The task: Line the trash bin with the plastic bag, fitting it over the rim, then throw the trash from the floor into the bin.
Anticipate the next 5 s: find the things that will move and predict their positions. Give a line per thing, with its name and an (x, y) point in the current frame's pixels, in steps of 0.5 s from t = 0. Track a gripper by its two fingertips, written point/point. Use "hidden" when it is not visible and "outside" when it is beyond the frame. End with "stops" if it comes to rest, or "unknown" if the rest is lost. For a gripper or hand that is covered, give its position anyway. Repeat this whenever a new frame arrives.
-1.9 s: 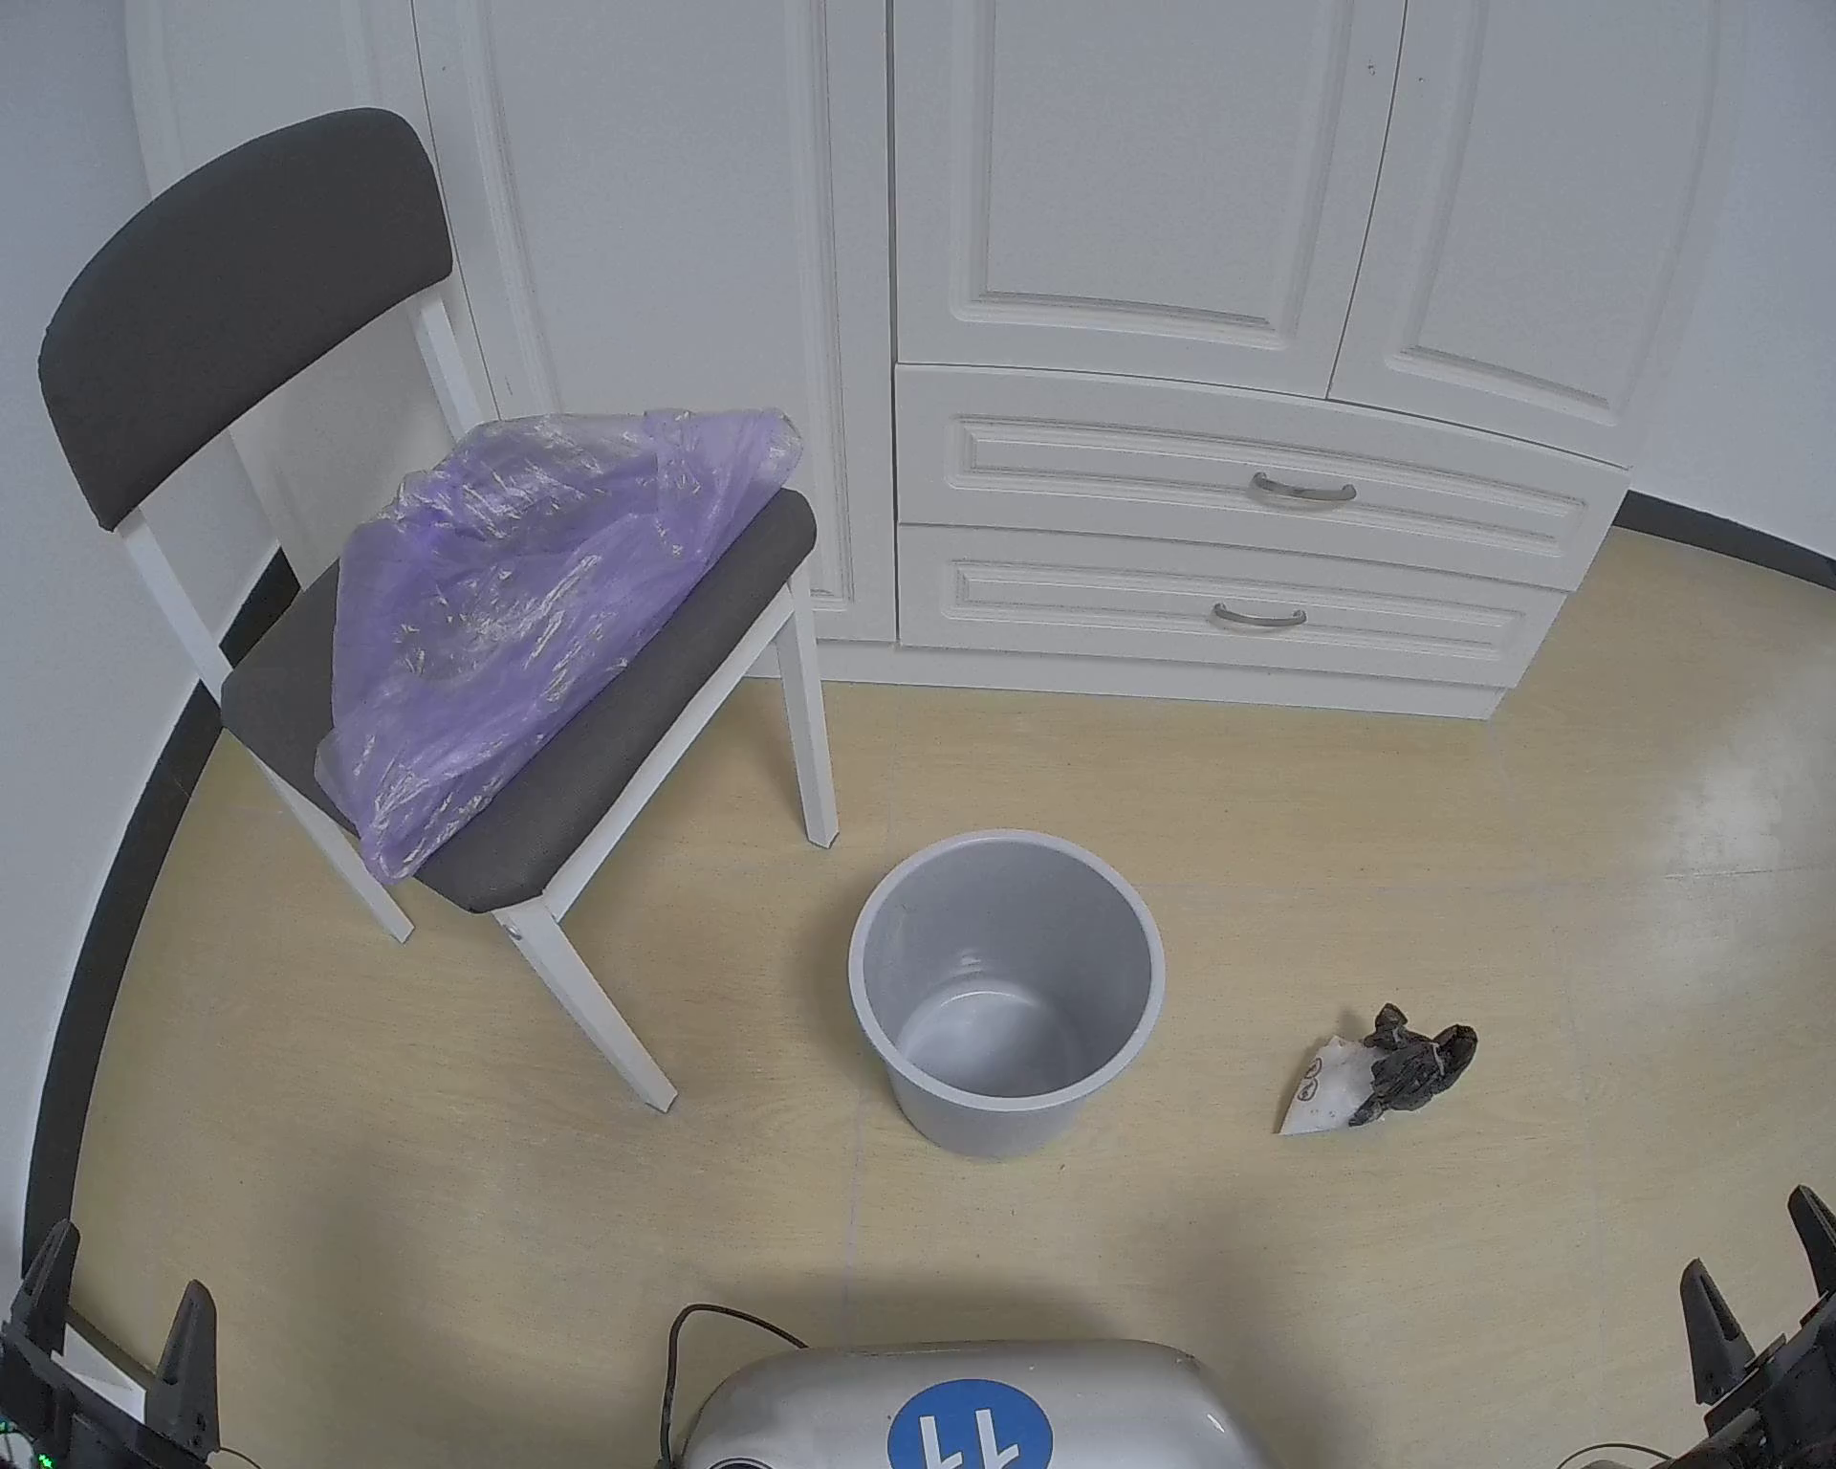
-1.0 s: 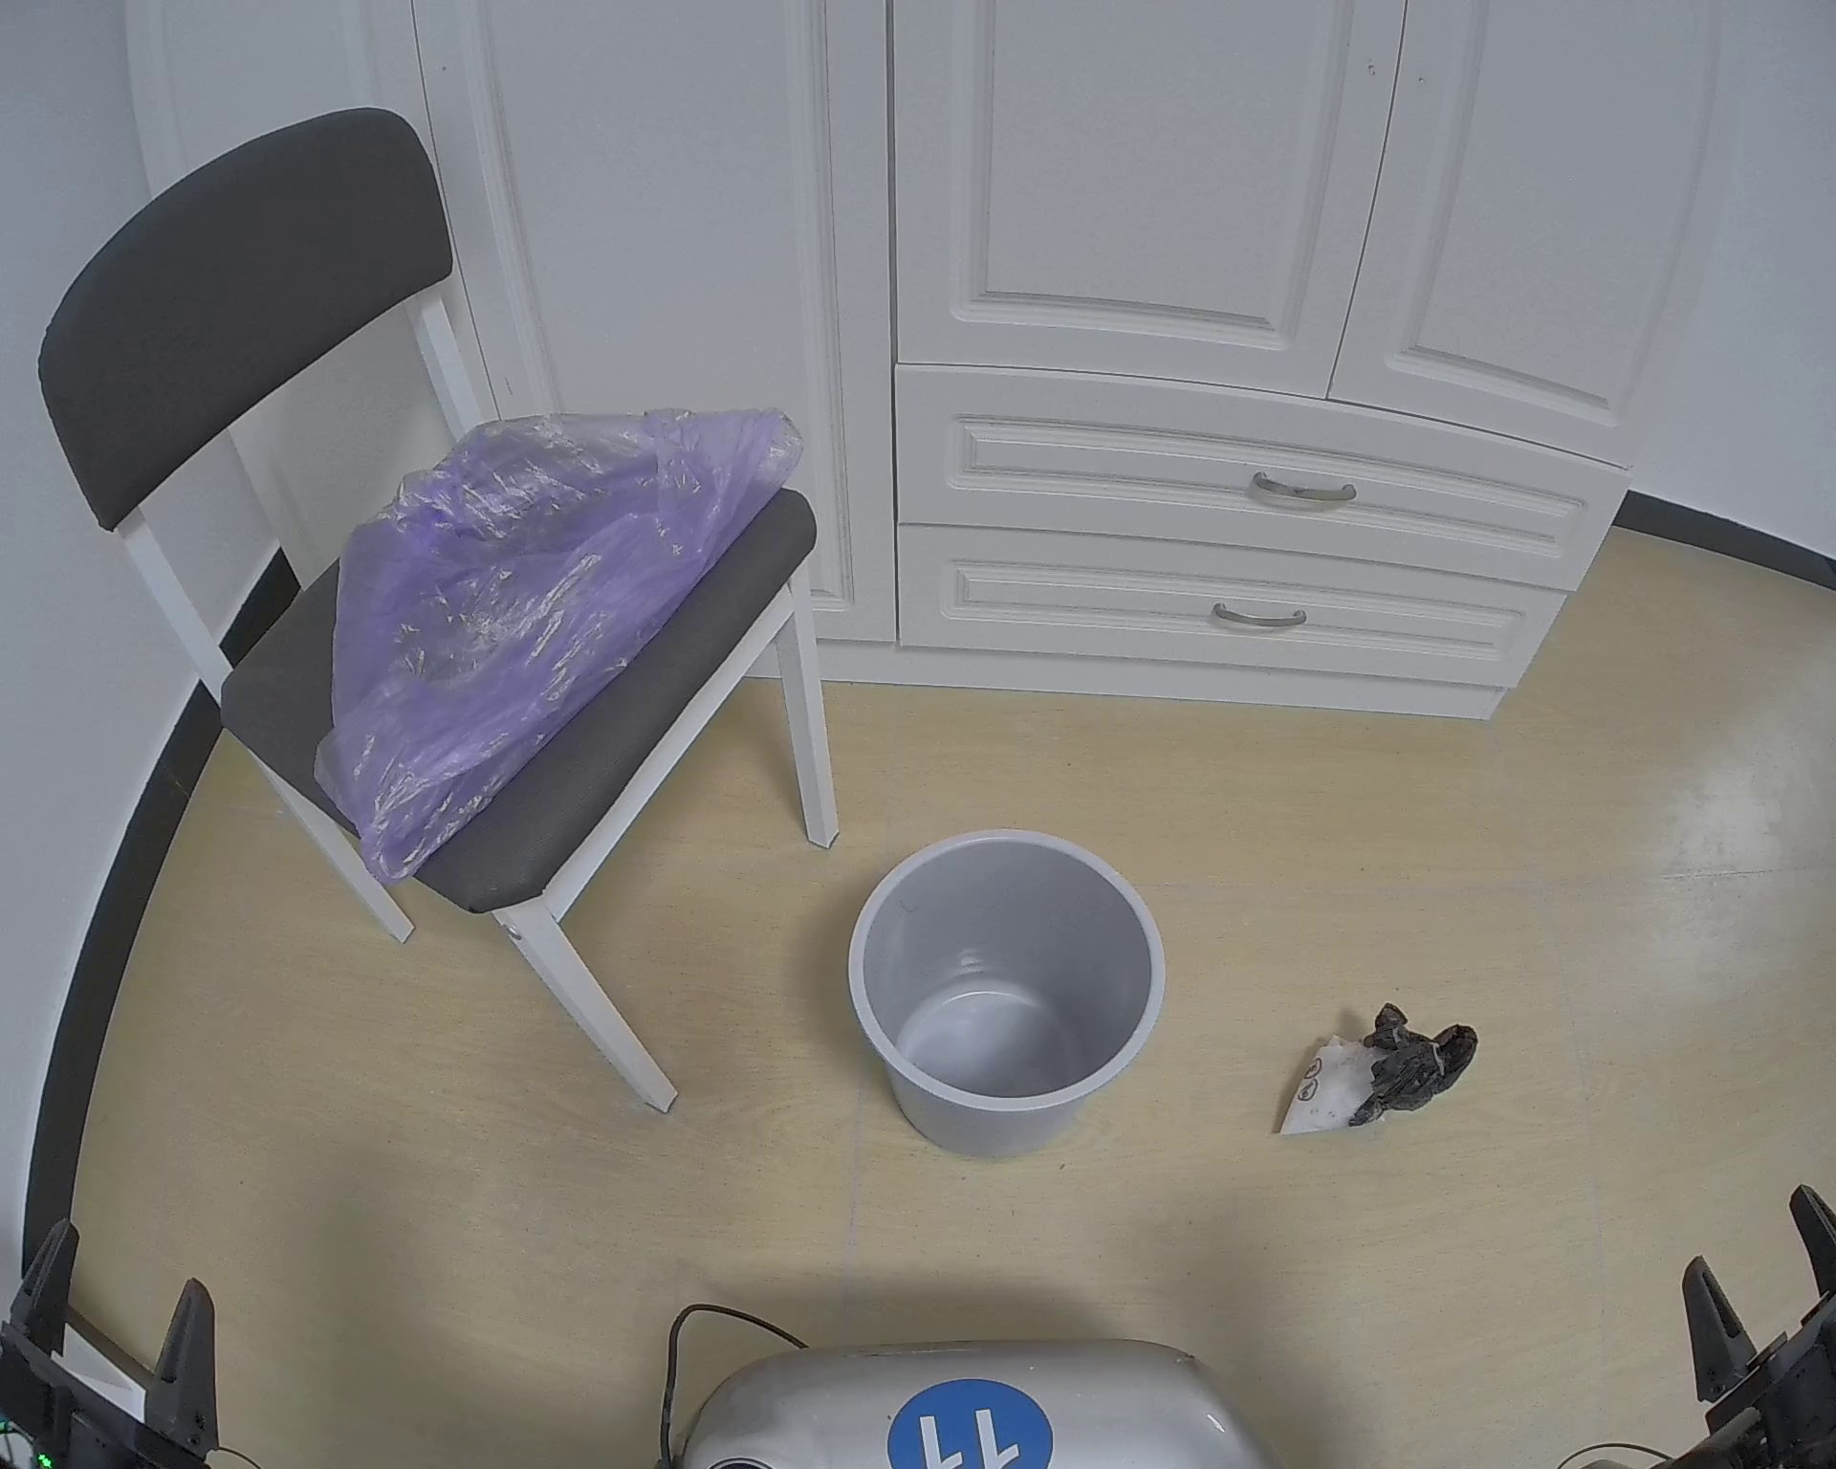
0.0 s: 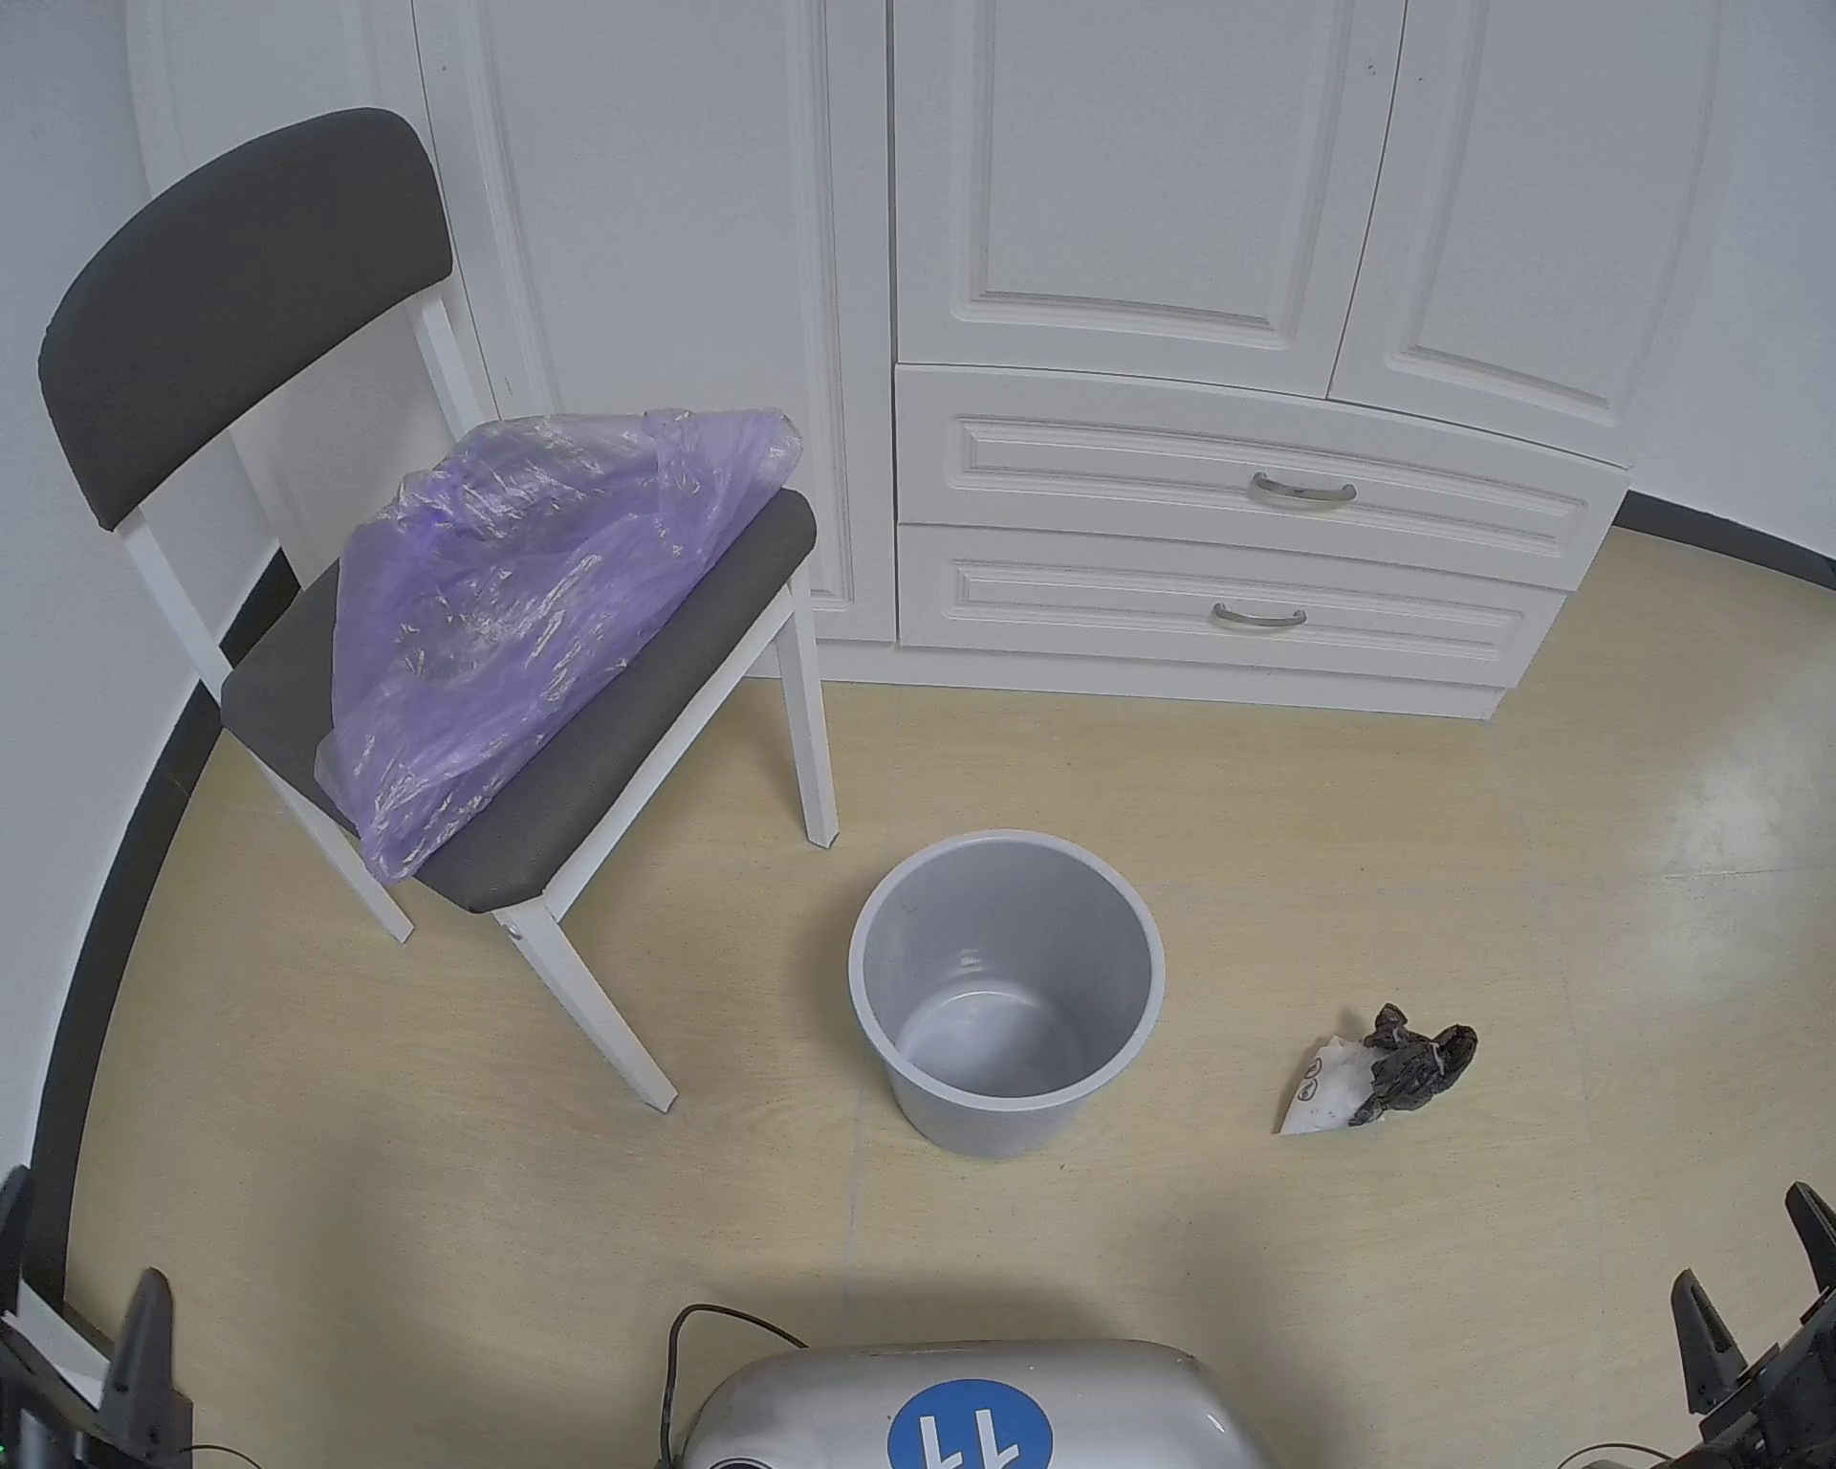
purple plastic bag: (525, 594) (525, 594) (525, 594) (525, 593) (525, 588) (534, 580) (539, 568) (542, 560) (548, 548) (536, 560) (527, 578)
robot's left gripper: (28, 1172)/(151, 1269) outside/(40, 1158) (34, 935)/(175, 1022) (199, 818)/(340, 899) (270, 759)/(400, 833) (271, 718)/(398, 785) (295, 692)/(416, 766) (292, 673)/(411, 748) (355, 689)/(371, 698) (348, 708)/(355, 712) (298, 711)/(305, 713)
robot's right gripper: (1685, 1277)/(1790, 1194) (1803, 1142)/outside (1721, 899)/(1791, 877) (1654, 895)/(1743, 876) (1649, 897)/(1740, 876) (1652, 893)/(1743, 874) (1656, 886)/(1746, 868) (1671, 876)/(1758, 858) (1682, 876)/(1769, 849) (1781, 880)/outside outside

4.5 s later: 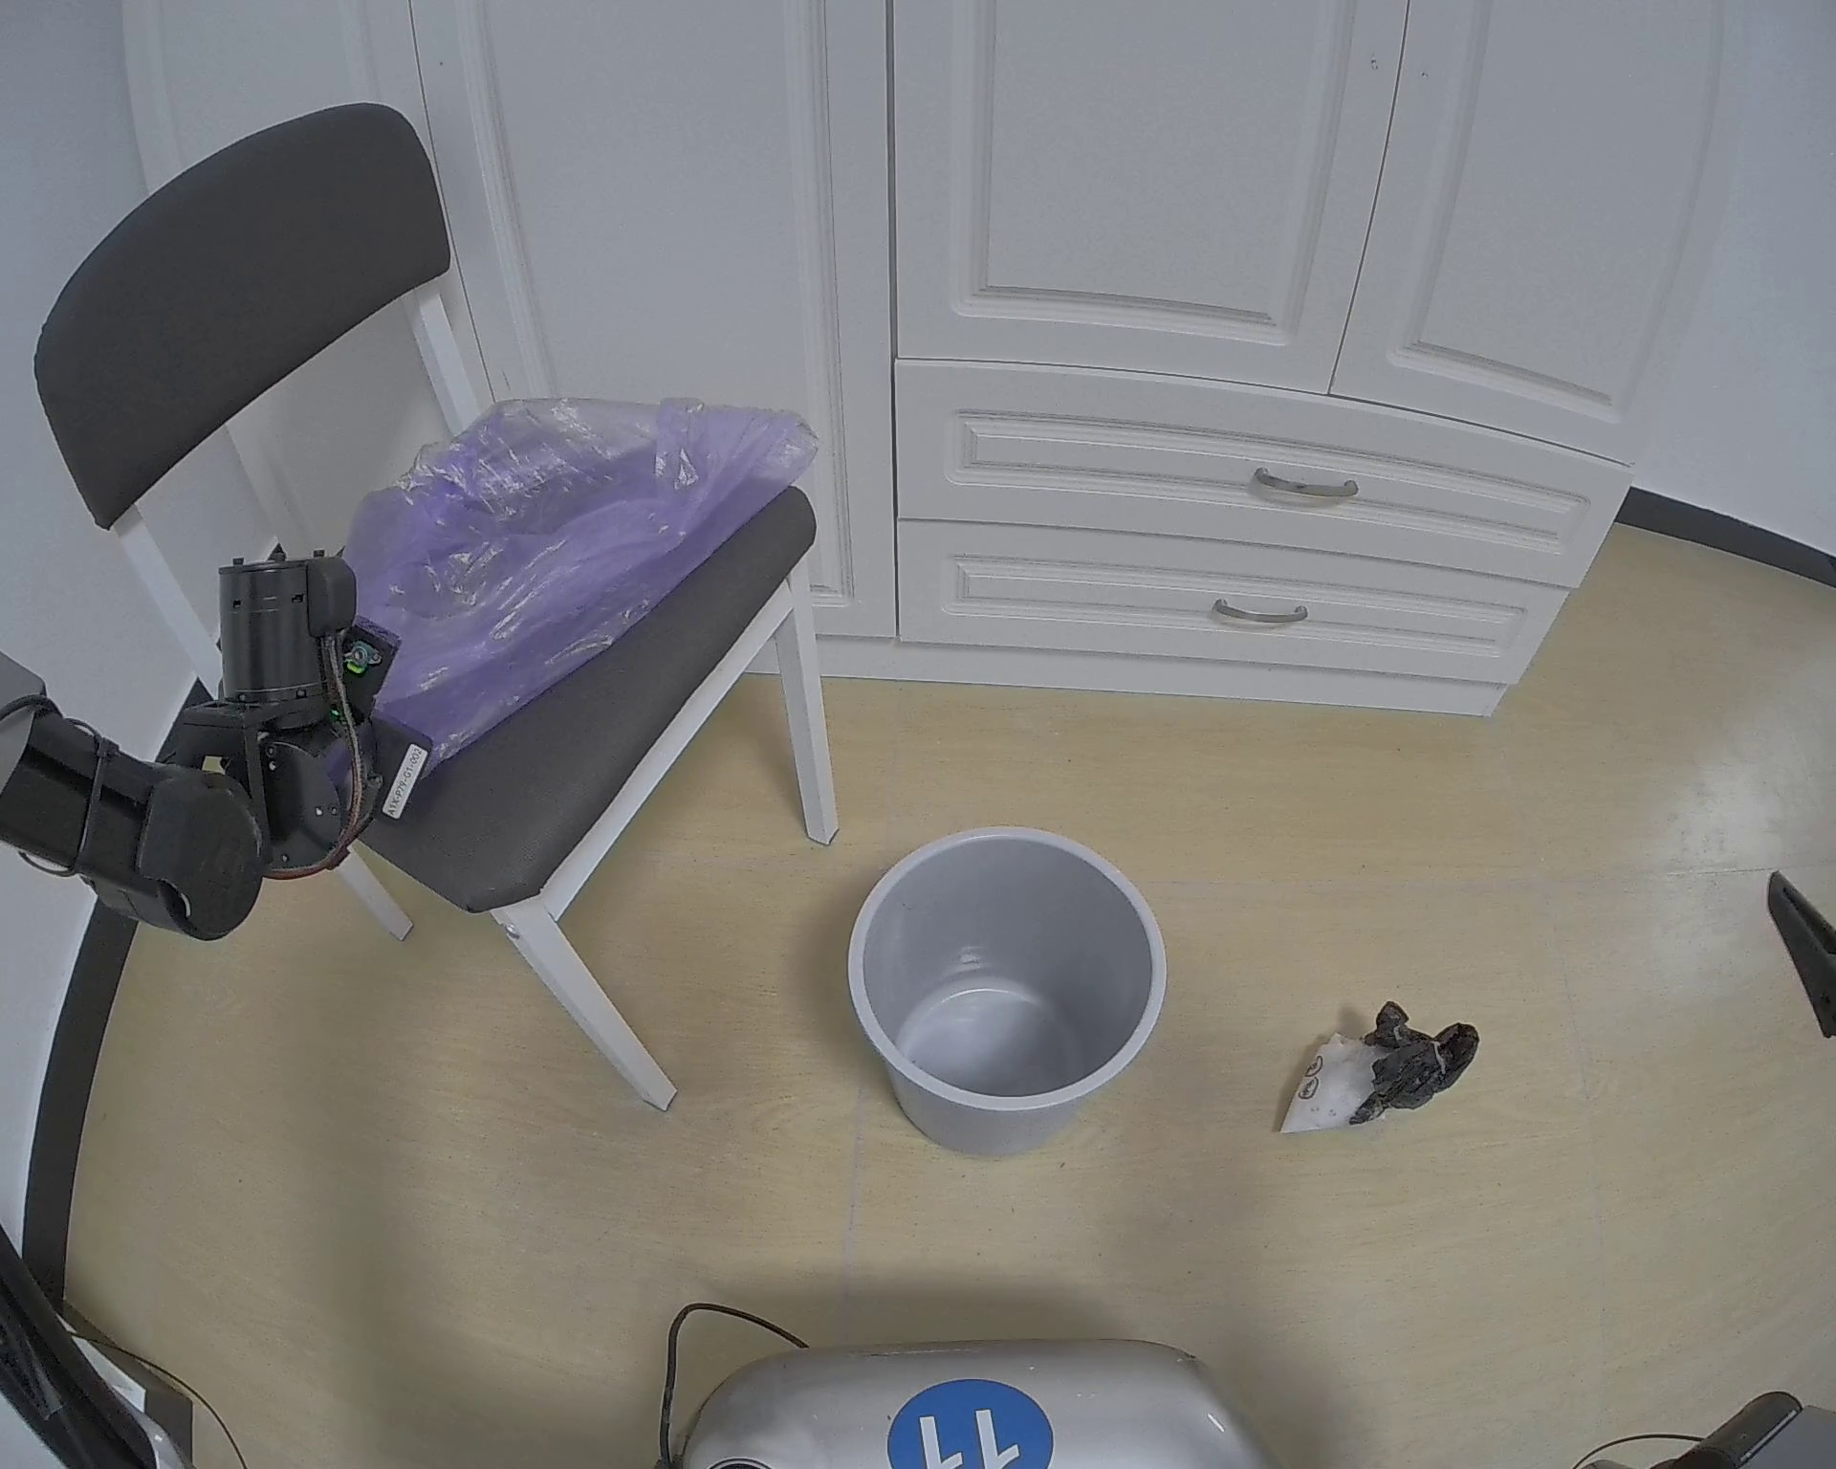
purple plastic bag: (536, 560) (527, 578) (518, 596) (499, 620) (488, 642) (501, 756) (524, 890) (589, 1082) (667, 1230) (668, 1294) (582, 1248)
robot's left gripper: (348, 708)/(355, 712) (298, 711)/(305, 713) (280, 683)/(288, 686) (346, 723)/(355, 726) (357, 692)/(365, 693) (430, 794)/(438, 800) (442, 933)/(449, 944) (515, 1125)/(521, 1142) (522, 1372)/(524, 1393) (479, 1342)/(481, 1363) (306, 1138)/(301, 1162)
robot's right gripper: (1781, 880)/outside outside (1760, 927)/outside (1675, 868)/(1772, 817) (1393, 811)/(1536, 794) (1094, 918)/(1257, 928) (1079, 903)/(1239, 918) (1090, 917)/(1248, 927) (1084, 1012)/(1239, 994) (1086, 1285)/(1227, 1198) (1105, 1446)/(1224, 1306)

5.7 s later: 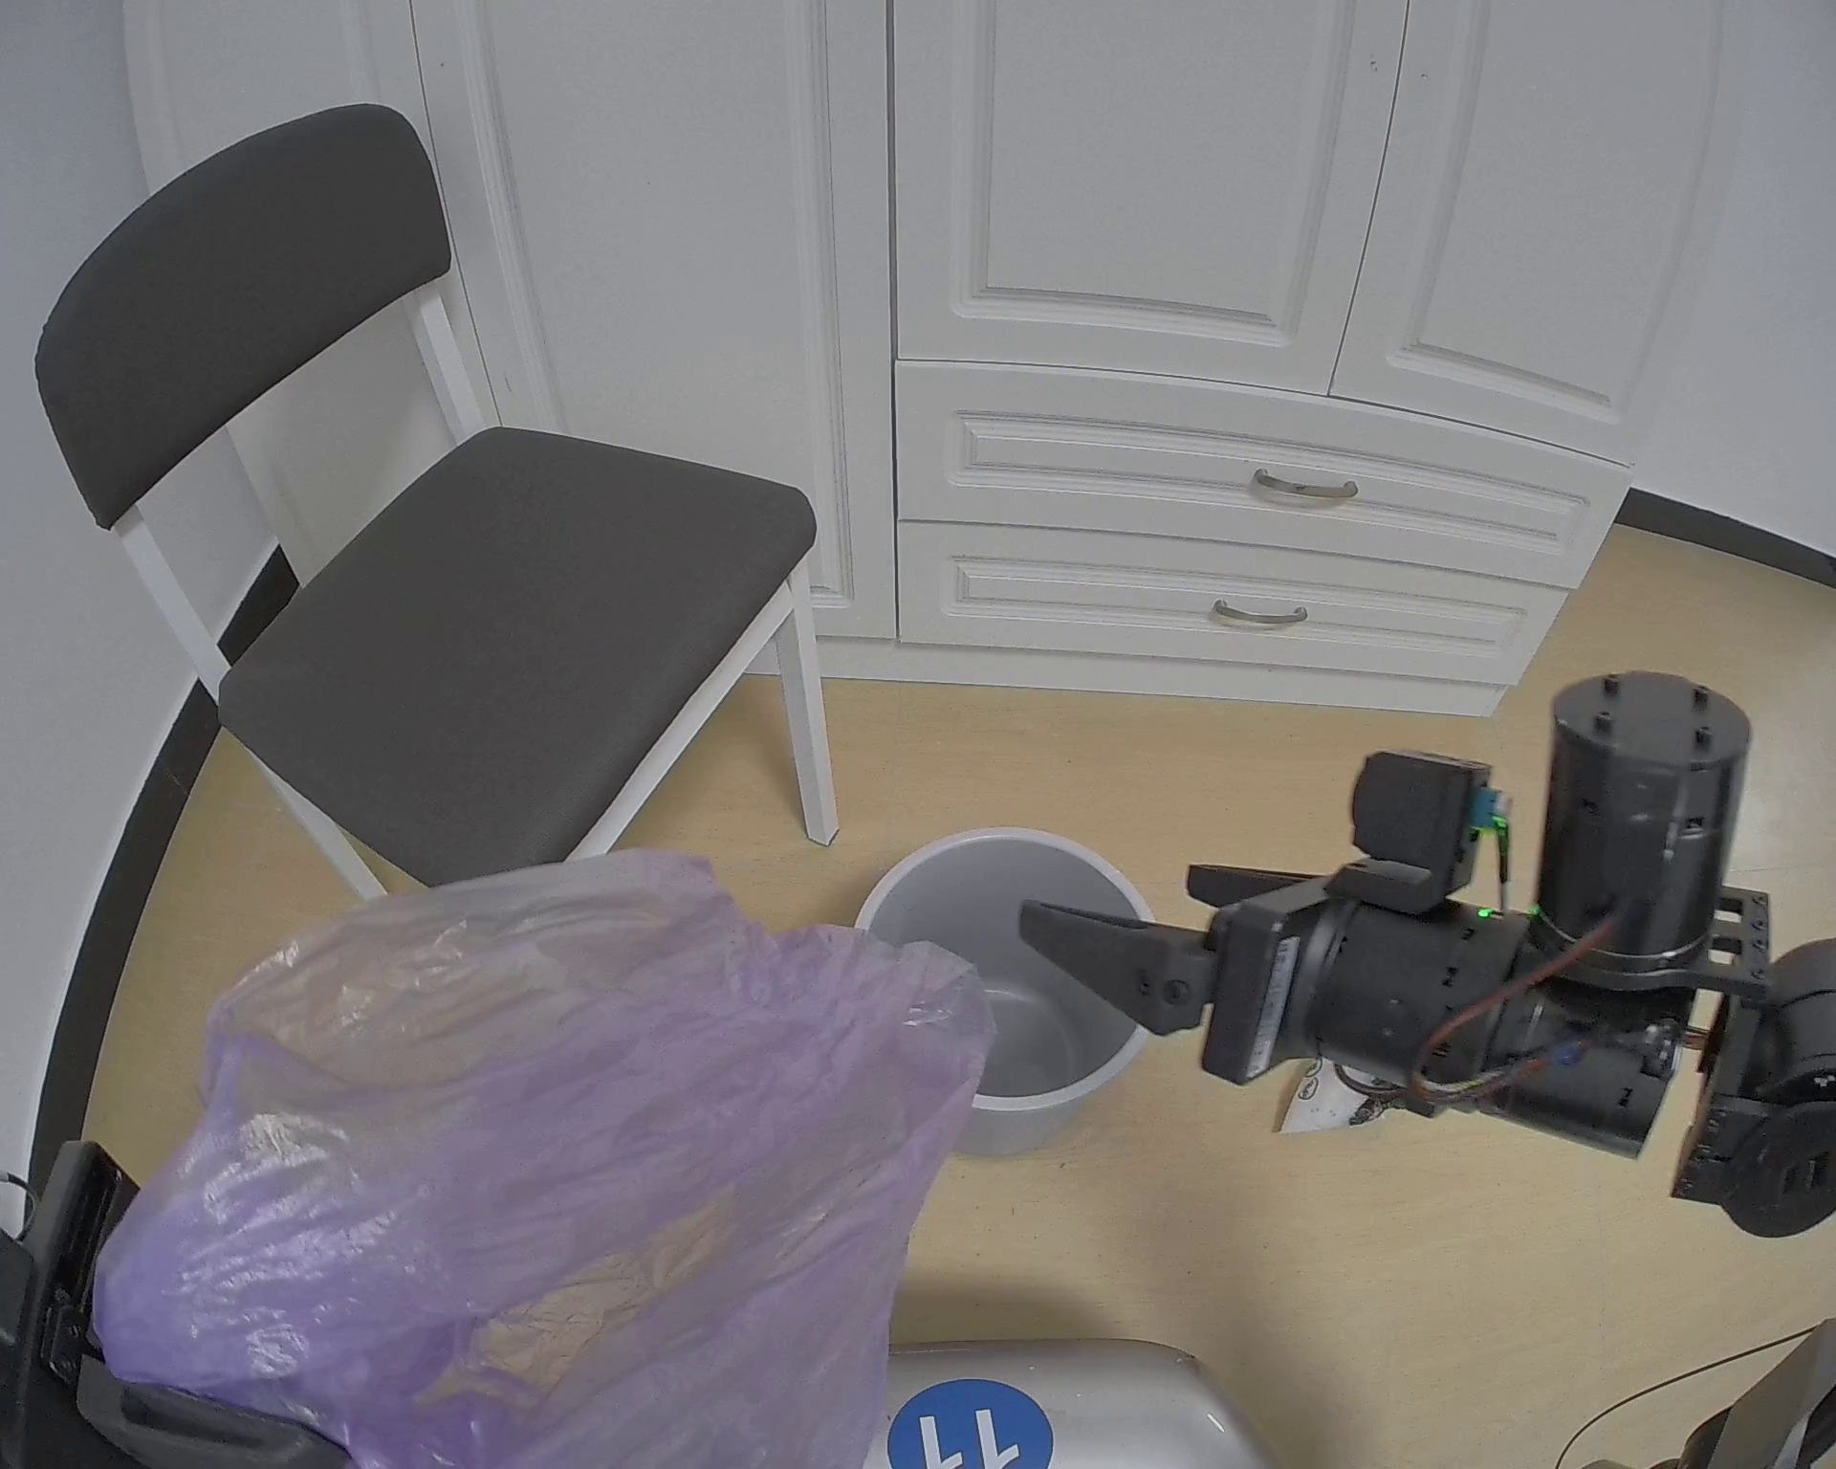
purple plastic bag: (556, 1199) (539, 1274) (486, 1323) (397, 1319) (340, 1307) (344, 1287) (389, 1270) (422, 1245) (392, 1216) (357, 1191) (361, 1179)
robot's left gripper: (313, 1410)/(310, 1435) (321, 1429)/(319, 1453) (310, 1360)/(307, 1385) (208, 1310)/(205, 1338) (85, 1239)/(79, 1268) (90, 1172)/(83, 1200) (129, 1116)/(122, 1142) (112, 1093)/(104, 1118) (70, 1085)/(62, 1112) (27, 1076)/(19, 1104) (23, 1078)/(15, 1105)
robot's right gripper: (1031, 919)/(1191, 883) (895, 1159)/(1058, 1081) (919, 1436)/(1068, 1309) (811, 1451)/(954, 1348) (825, 1452)/(959, 1354) outside/(983, 1370) outside/(990, 1365) outside/(948, 1382) (865, 1447)/(982, 1329) (826, 1352)/(965, 1263) (777, 1321)/(916, 1246)

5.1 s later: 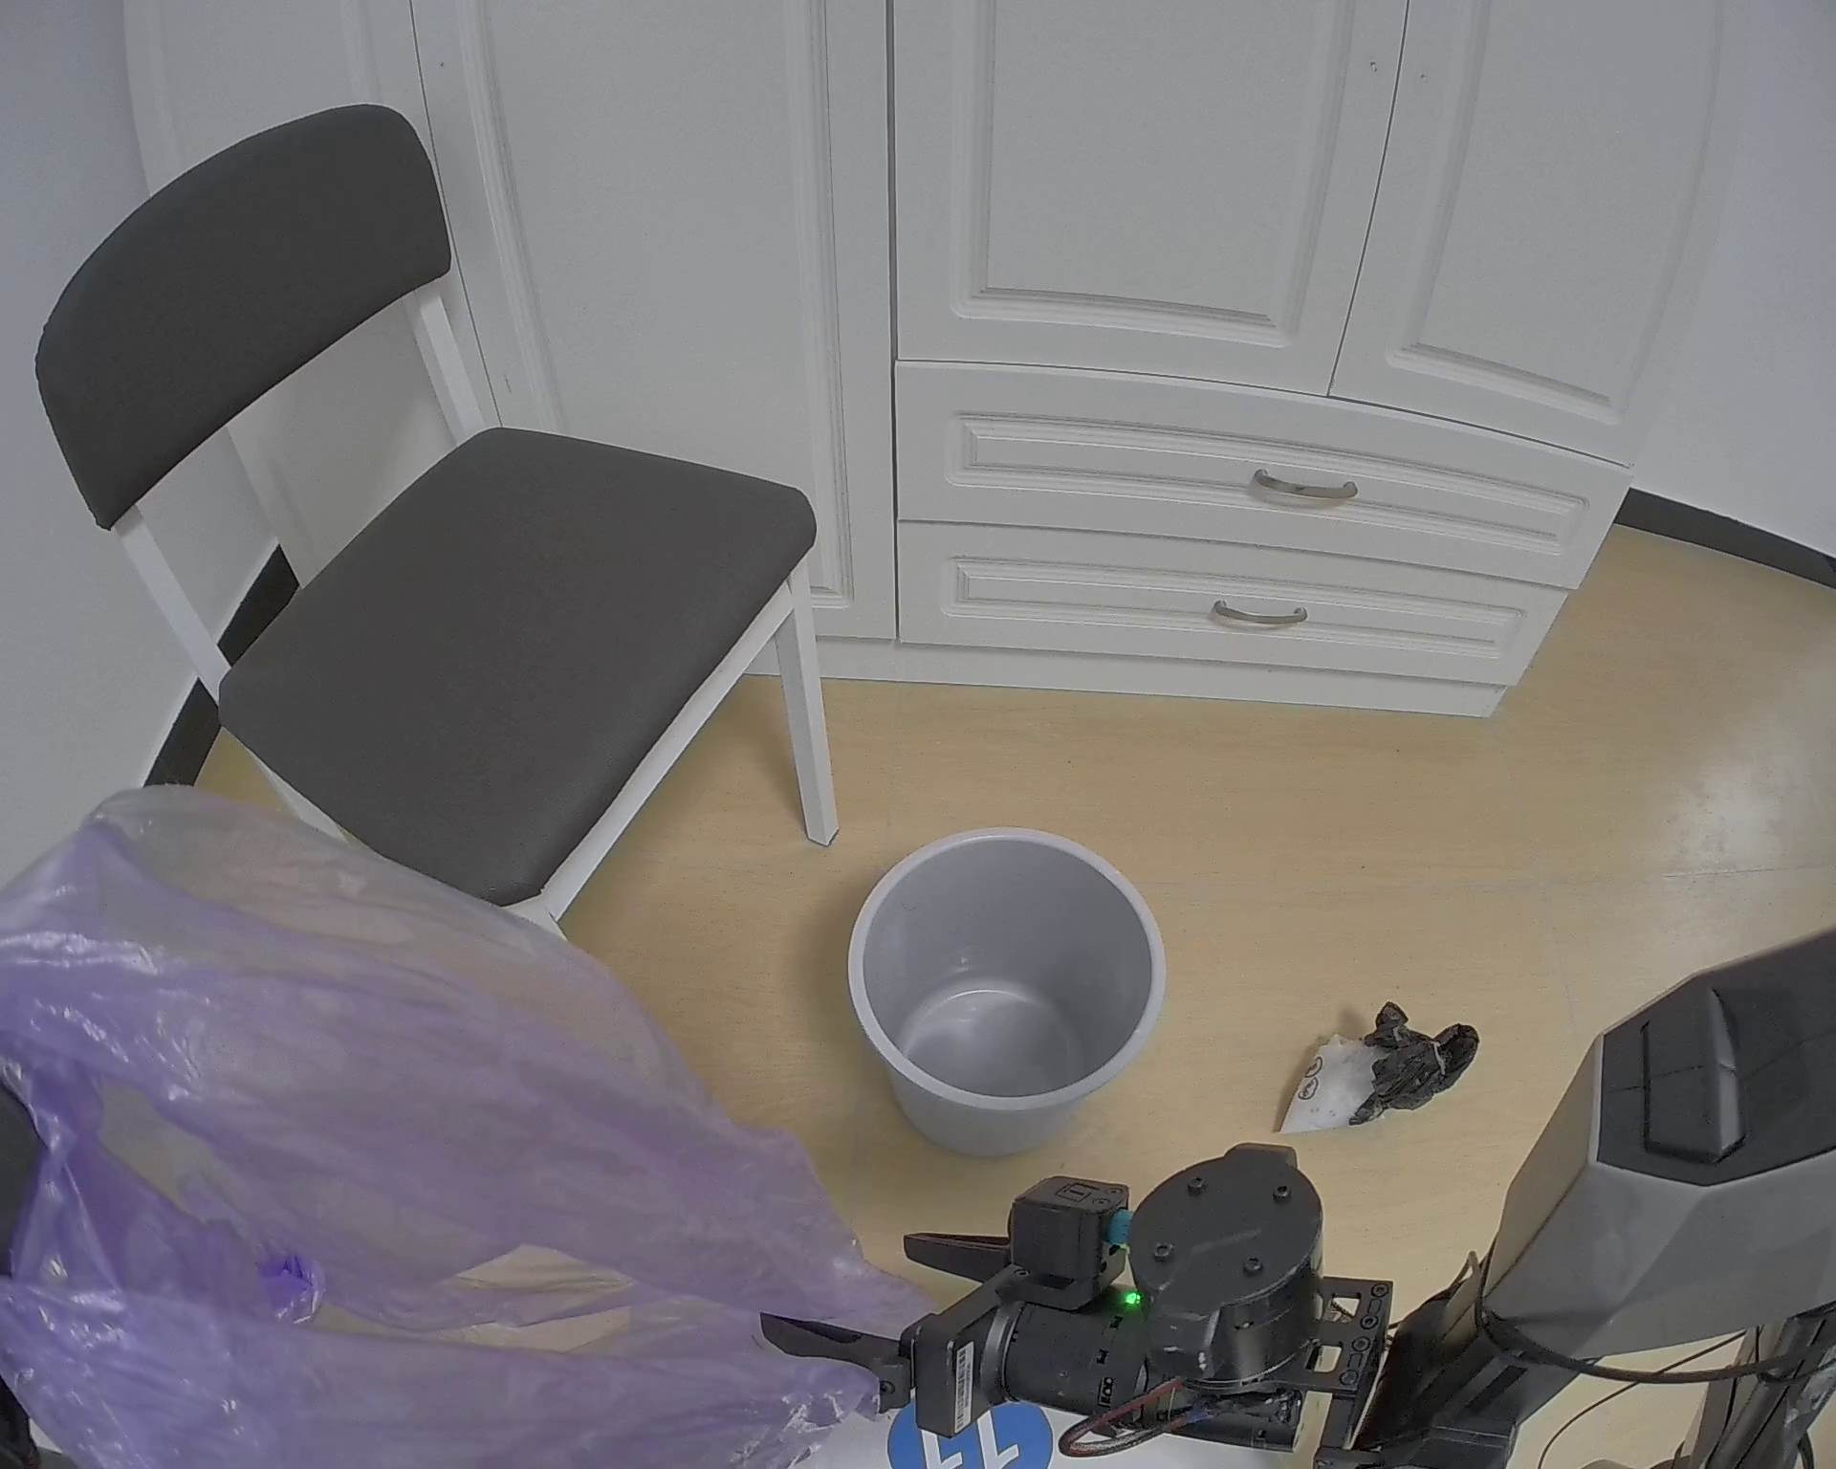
purple plastic bag: (362, 1176) (329, 1169) (331, 1185) (346, 1189) (352, 1194) (392, 1175) (533, 1090) (723, 971) (912, 852) (939, 878) (973, 928)
robot's left gripper: (11, 1066)/(2, 1093) outside outside outside outside outside (186, 922)/(176, 941) (574, 900)/(578, 908) (604, 837)/(611, 840) (625, 840)/(634, 842) (625, 912)/(633, 915)
robot's right gripper: (773, 1319)/(910, 1246) (745, 1343)/(872, 1280) (746, 1356)/(872, 1291) (778, 1362)/(905, 1274) (822, 1389)/(943, 1283) (889, 1341)/(906, 1324) (980, 1170)/(986, 1165) (1189, 939)/(1196, 936) (1265, 806)/(1272, 804) (1282, 851)/(1290, 849) (1365, 885)/(1372, 881)

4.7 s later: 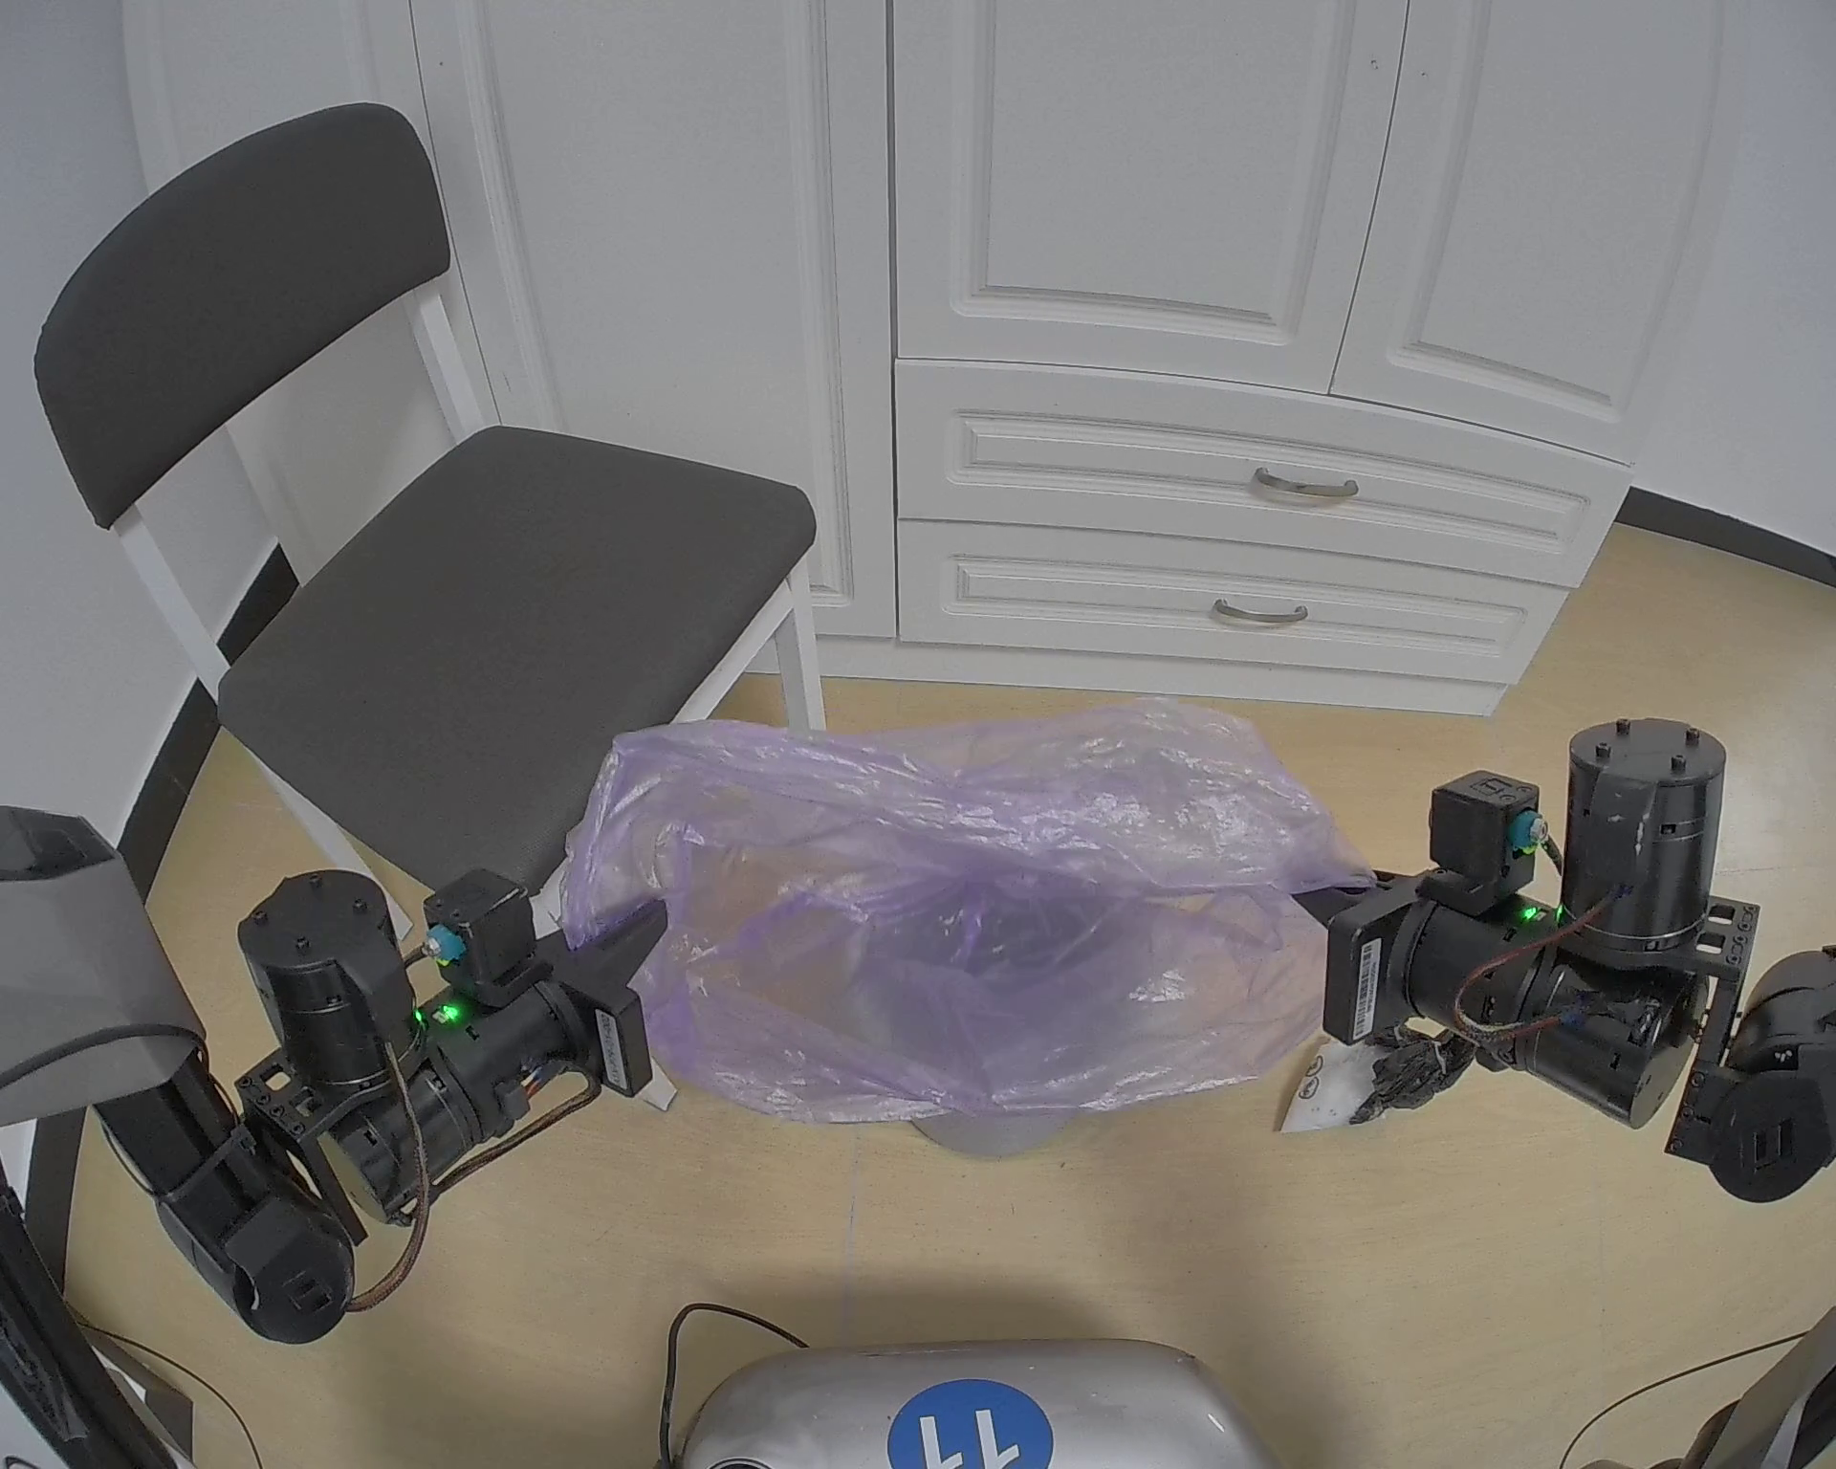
purple plastic bag: (961, 909) (981, 941) (1004, 950) (1015, 925) (1027, 900) (1033, 889) (1020, 937) (1013, 998) (1011, 993) (1002, 966) (992, 940)
robot's left gripper: (648, 905)/(656, 908) (613, 904)/(620, 908) (608, 908)/(615, 911) (597, 907)/(605, 910) (664, 843)/(672, 847) (872, 852)/(880, 854) (922, 850)/(930, 851) (927, 913)/(934, 915) (909, 897)/(917, 899) (885, 868)/(892, 869) (827, 828)/(834, 827)
robot's right gripper: (1302, 877)/(1310, 874) (1390, 911)/(1396, 907) (1442, 933)/(1448, 928) (1483, 946)/(1489, 942) (1413, 861)/(1420, 857) (1193, 854)/(1200, 852) (1120, 910)/(1127, 906) (1106, 983)/(1113, 980) (1112, 974)/(1118, 972) (1100, 977)/(1107, 975) (1110, 898)/(1116, 898)

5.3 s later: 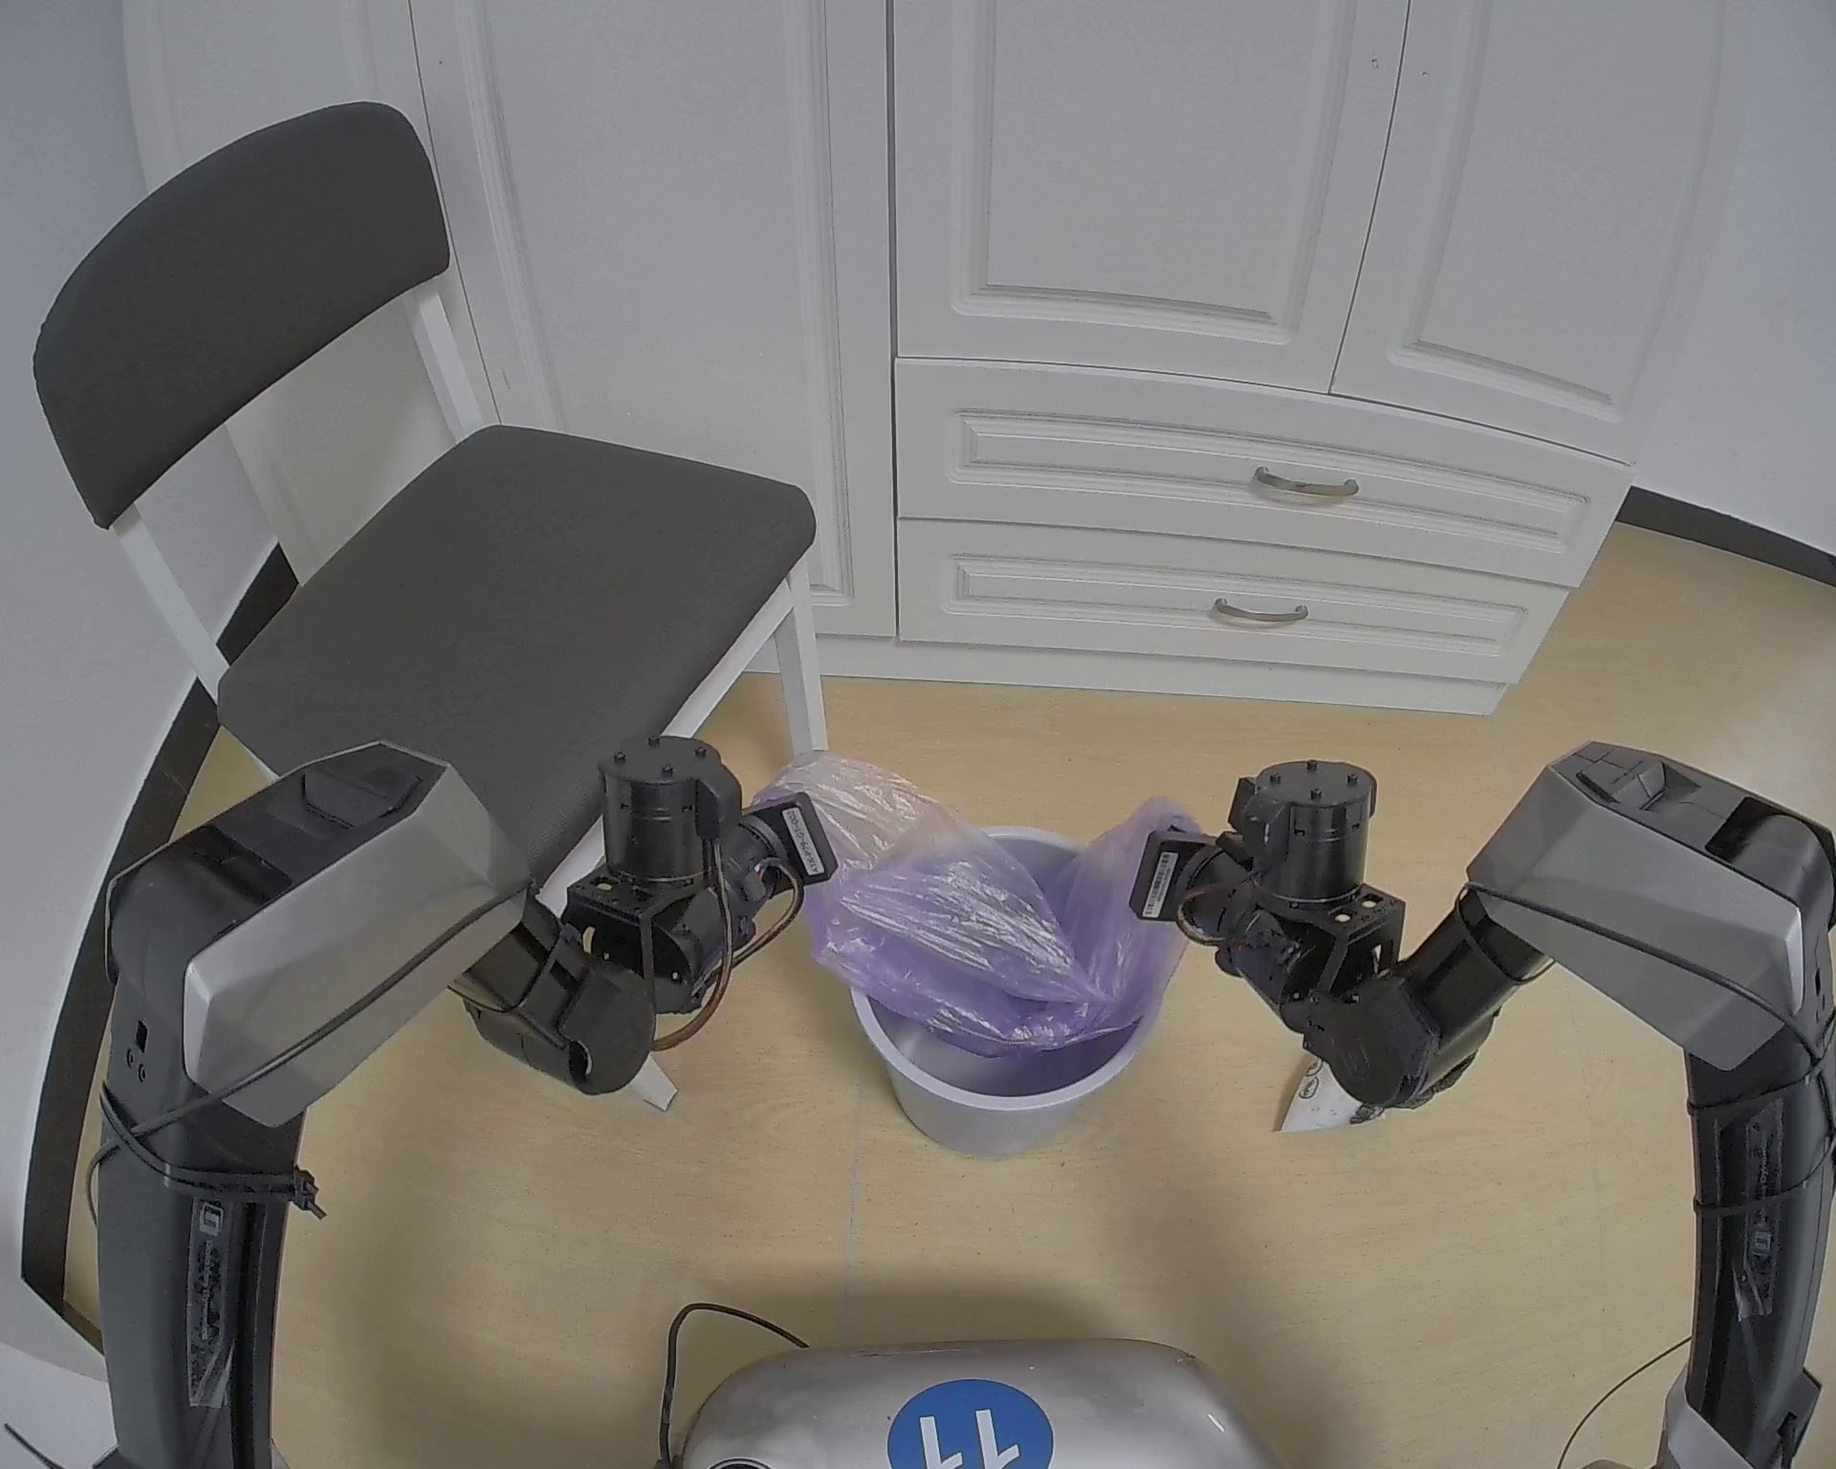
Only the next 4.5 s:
purple plastic bag: (987, 924) (993, 928) (1004, 944) (1024, 1001) (1033, 1027) (1027, 970) (1027, 978) stops
robot's left gripper: (781, 799)/(788, 797) (719, 815)/(726, 813) (681, 885)/(688, 885) (710, 972)/(718, 973) (736, 1013)/(742, 1014) (746, 921)/(753, 920) (744, 930)/(750, 929) (731, 944)/(765, 942) (674, 990)/(799, 1014) (658, 993)/(784, 1026)
robot's right gripper: (1171, 828)/(1177, 829) (1281, 850)/(1287, 850) (1337, 952)/(1342, 950) (1346, 1013)/(1351, 1009) (1334, 1036)/(1340, 1032) (1306, 950)/(1312, 948) (1264, 992)/(1368, 940) (1237, 937)/(1345, 881) (1068, 923)/(1163, 818) (996, 996)/(1063, 879)

